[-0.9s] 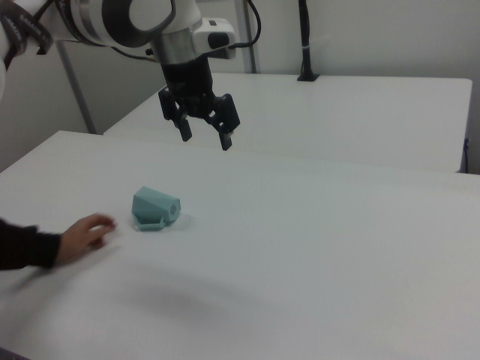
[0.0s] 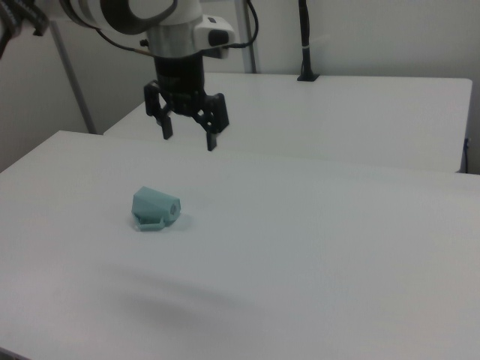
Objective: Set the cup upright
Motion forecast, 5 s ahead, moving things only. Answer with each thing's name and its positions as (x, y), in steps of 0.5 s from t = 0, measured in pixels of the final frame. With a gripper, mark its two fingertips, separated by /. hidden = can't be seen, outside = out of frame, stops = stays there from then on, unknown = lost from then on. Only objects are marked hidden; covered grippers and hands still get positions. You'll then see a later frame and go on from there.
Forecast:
gripper: (196, 151)/(159, 142) (157, 147)/(130, 150) (140, 146)/(122, 154) (127, 159)/(116, 172) (129, 172)/(122, 189) (120, 174)/(113, 192) (126, 183)/(119, 201) (143, 188)/(137, 205) (152, 201)/(150, 208) stops

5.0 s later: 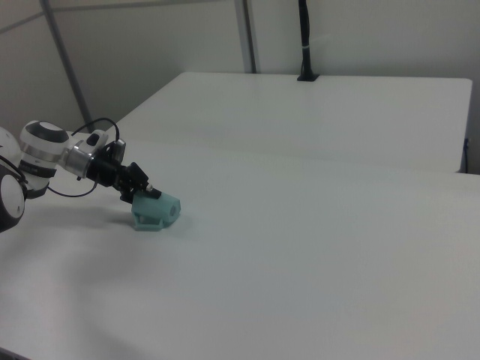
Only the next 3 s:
teal mug: (155, 209) (152, 198) (150, 188) (169, 204) (186, 221) (185, 224) (185, 227)
gripper: (153, 203)/(152, 206) (147, 185)/(146, 186) (152, 184)/(151, 184) (174, 197)/(173, 197) (191, 231)/(190, 231) (195, 234)/(185, 226) (194, 213)/(178, 202)

